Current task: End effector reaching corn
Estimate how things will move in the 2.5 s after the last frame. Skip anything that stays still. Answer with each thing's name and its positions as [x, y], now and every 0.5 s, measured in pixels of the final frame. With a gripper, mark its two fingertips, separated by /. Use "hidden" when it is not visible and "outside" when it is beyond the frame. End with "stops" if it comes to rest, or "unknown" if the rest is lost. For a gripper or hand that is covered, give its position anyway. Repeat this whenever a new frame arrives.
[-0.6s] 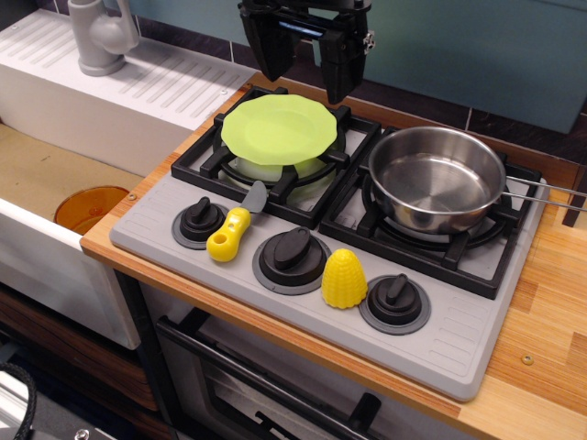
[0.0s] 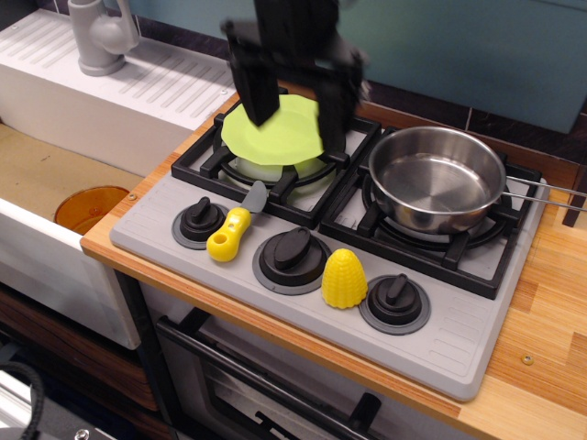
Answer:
black two-finger gripper: [259, 126]/[334, 155] [314, 188]/[397, 224] [320, 233]/[400, 272] [305, 255]/[381, 296] [304, 262]/[377, 300] [302, 267]/[372, 302]

